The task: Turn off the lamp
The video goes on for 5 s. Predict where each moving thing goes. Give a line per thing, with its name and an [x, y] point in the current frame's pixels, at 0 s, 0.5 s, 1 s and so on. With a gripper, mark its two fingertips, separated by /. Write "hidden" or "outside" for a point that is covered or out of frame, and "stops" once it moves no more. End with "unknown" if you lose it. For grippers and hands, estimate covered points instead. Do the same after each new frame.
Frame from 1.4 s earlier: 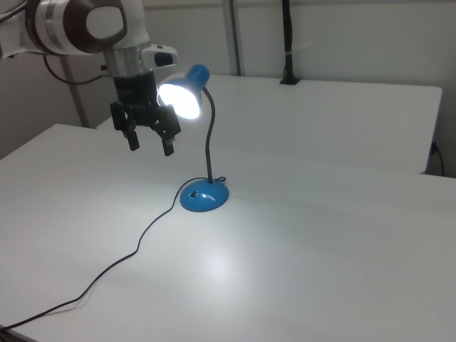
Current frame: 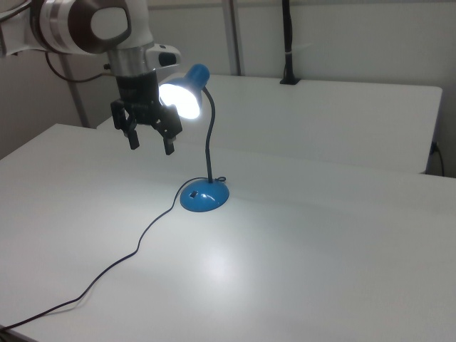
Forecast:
robot gripper: [135, 148]/[170, 153] [156, 164]/[175, 166] [176, 180]/[181, 179] [181, 188]/[184, 188] [185, 192]/[188, 191] [190, 195]/[193, 194] [194, 198]/[197, 197] [192, 198]/[195, 196] [191, 198]/[194, 196] [185, 195]/[189, 194] [150, 180]/[160, 181]

